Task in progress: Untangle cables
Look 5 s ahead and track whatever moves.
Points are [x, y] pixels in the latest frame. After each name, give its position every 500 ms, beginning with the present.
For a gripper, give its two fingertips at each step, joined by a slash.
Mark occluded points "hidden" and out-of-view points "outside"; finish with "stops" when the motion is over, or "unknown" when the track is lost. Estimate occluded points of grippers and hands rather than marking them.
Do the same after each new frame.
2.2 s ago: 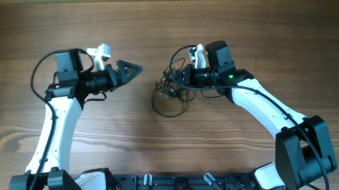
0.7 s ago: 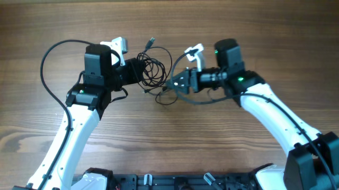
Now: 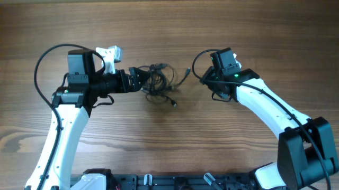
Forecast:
tangled black cables: [159, 83] [159, 86] [157, 97] [148, 116] [147, 118] [148, 108] [148, 102] [152, 105] [158, 108] [161, 109] [162, 110]
robot's left gripper: [130, 76]/[149, 75] [146, 73]/[157, 68] [140, 116]/[140, 116] [134, 100]/[143, 98] [139, 115]/[144, 113] [142, 101]/[142, 101] [147, 90]/[147, 90] [139, 90]/[139, 90] [124, 79]/[124, 79] [149, 85]/[160, 84] [154, 88]/[163, 93]
robot's right gripper: [204, 78]/[215, 87] [196, 77]/[210, 87] [196, 76]/[210, 86] [196, 75]/[211, 87] [196, 75]/[213, 87] [184, 81]/[205, 88] [158, 86]/[173, 89] [152, 93]/[154, 93] [161, 98]/[165, 101] [196, 92]/[215, 99] [196, 90]/[213, 100]

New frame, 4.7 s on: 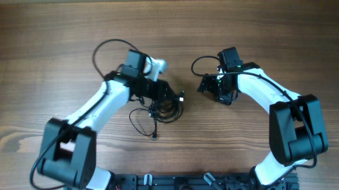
tangled black cables: [162, 110] [162, 110] [161, 108] [157, 100] [156, 98] [150, 96] [149, 97] [150, 100] [147, 93] [142, 85] [154, 90]
robot's left gripper: [162, 89]/[171, 92] [154, 88]/[164, 94] [158, 92]/[162, 95] [135, 81]/[143, 82] [144, 88]/[144, 88] [145, 73]/[145, 73] [151, 79]/[151, 79] [150, 83]/[151, 83] [126, 76]/[126, 76] [120, 60]/[120, 60] [150, 79]/[157, 79]
robot's right gripper: [198, 90]/[216, 99] [195, 89]/[212, 99] [195, 87]/[212, 97] [194, 87]/[212, 97] [192, 87]/[211, 97] [163, 76]/[171, 82] [154, 74]/[161, 82] [158, 78]/[160, 80] [179, 89]/[179, 89] [241, 81]/[241, 81] [237, 66]/[249, 75]

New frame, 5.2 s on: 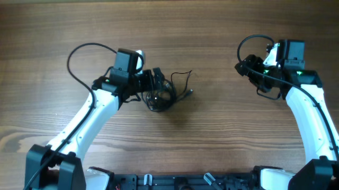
tangled black cables: [164, 95] [164, 95] [164, 95] [157, 86] [151, 78] [147, 73] [147, 73] [179, 74] [202, 87] [168, 131] [167, 132]
robot's left gripper: [140, 81]/[163, 77] [131, 86]/[147, 78] [145, 92]/[152, 87] [152, 86]/[152, 86] [141, 47]/[141, 47] [131, 52]/[131, 52] [131, 60]/[131, 60] [80, 78]/[80, 78] [86, 81]/[90, 73] [84, 87]/[97, 66] [130, 112]/[153, 96]
robot's right gripper: [236, 66]/[250, 77] [234, 71]/[249, 86] [234, 71]/[249, 86] [233, 73]/[249, 88] [201, 73]/[218, 82] [158, 87]/[172, 86] [153, 78]/[153, 78] [222, 55]/[222, 55] [185, 77]/[185, 77] [184, 87]/[204, 90] [188, 95]/[209, 98]

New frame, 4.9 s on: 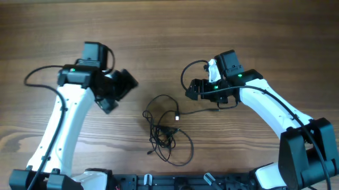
tangled black cables: [167, 131] [167, 132] [156, 94] [143, 95] [142, 94] [142, 95] [144, 94] [147, 91] [149, 89] [149, 87] [153, 94]
robot's left gripper: [119, 105]/[139, 87] [157, 138]/[172, 132] [143, 89]/[149, 82] [131, 102]/[146, 87] [123, 104]/[130, 93] [130, 110]/[132, 101] [129, 98]/[129, 98] [137, 97]/[137, 97] [133, 100]/[133, 100] [142, 93]/[142, 93] [133, 90]/[133, 88]
robot's right gripper: [187, 95]/[207, 97] [213, 81]/[234, 89] [213, 83]/[235, 92] [213, 81]/[234, 89] [212, 83]/[233, 91] [212, 83]/[233, 91] [207, 81]/[226, 90] [161, 97]/[169, 101] [163, 97]/[169, 101] [157, 98]/[160, 100] [173, 106]/[173, 106]

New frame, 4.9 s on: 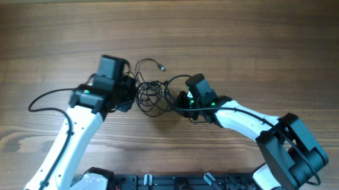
tangled black cables: [152, 93] [156, 97] [150, 100] [145, 101] [147, 99] [155, 99] [160, 98] [160, 97] [155, 90] [148, 82] [140, 78]
robot's left gripper: [135, 91]/[136, 90] [125, 96]/[140, 83] [121, 103]/[139, 84] [108, 104]/[119, 79] [106, 107]/[116, 88] [128, 102]/[137, 91] [139, 94]/[146, 86] [139, 76]/[144, 67] [142, 99]/[149, 85] [150, 93]/[150, 93] [106, 70]/[106, 70]
robot's right gripper: [171, 107]/[172, 107] [183, 107]/[186, 108] [180, 107]/[188, 109] [146, 93]/[153, 96] [138, 90]/[138, 90] [148, 85]/[148, 85] [161, 84]/[161, 84] [165, 83]/[165, 83] [167, 84]/[168, 84] [178, 85]/[179, 85] [262, 67]/[262, 67]

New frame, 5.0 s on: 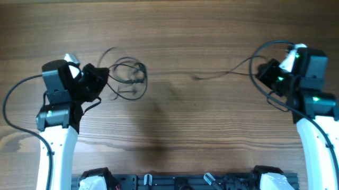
tangled black cables: [140, 78] [143, 82] [147, 89] [156, 105] [154, 105] [156, 105] [156, 104] [156, 103] [152, 97] [154, 96] [156, 95]
robot's left gripper: [106, 70]/[106, 70] [91, 77]/[91, 77] [67, 83]/[67, 83] [129, 86]/[143, 69] [107, 105]/[113, 80] [113, 117]/[123, 93] [129, 120]/[139, 105] [141, 116]/[141, 115] [112, 99]/[112, 99] [106, 82]/[106, 82] [126, 74]/[126, 74]
robot's right gripper: [262, 67]/[262, 67] [290, 73]/[290, 73] [301, 68]/[302, 70] [227, 70]/[235, 76] [161, 110]/[168, 111] [149, 122]/[149, 122] [152, 120]/[152, 120] [154, 116]/[154, 116] [228, 86]/[229, 86] [270, 83]/[277, 89] [198, 75]/[211, 80]

